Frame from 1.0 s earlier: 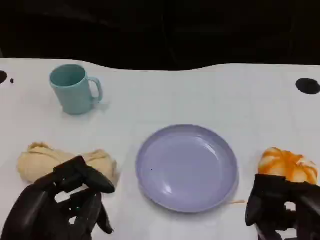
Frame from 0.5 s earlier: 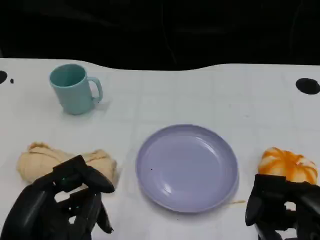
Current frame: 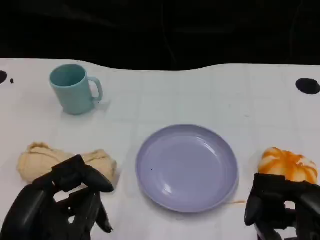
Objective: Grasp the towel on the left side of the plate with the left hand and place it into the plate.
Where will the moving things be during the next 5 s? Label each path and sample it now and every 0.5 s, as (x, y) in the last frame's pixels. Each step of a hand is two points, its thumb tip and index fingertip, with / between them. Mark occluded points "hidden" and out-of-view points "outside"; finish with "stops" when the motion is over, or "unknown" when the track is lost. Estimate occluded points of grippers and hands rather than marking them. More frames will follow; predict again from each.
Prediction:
rolled beige towel: (67, 167) (67, 167) (67, 167) (67, 167) (66, 166) (70, 167) (118, 143) (163, 136) (179, 159) (187, 158) (187, 158)
left black robot hand: (110, 230)/(111, 190) (105, 187)/(114, 157) (91, 194)/(102, 129) (82, 193)/(89, 137) (74, 181)/(82, 152) (75, 182)/(86, 153) (121, 162)/(134, 127) (163, 157)/(178, 121) (177, 172)/(194, 138) (167, 169)/(192, 113) (142, 179)/(155, 132)
right black robot hand: (265, 239)/(248, 223) (261, 239)/(245, 226) (261, 239)/(245, 227) (261, 239)/(244, 229) (260, 239)/(243, 231) (259, 239)/(243, 231) (259, 239)/(242, 231) (257, 239)/(240, 232) (256, 239)/(239, 232) (256, 239)/(239, 232) (257, 239)/(240, 229)

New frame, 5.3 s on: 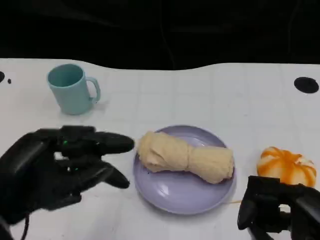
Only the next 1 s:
left black robot hand: (127, 185)/(133, 144) (122, 207)/(126, 162) (117, 229)/(120, 180)

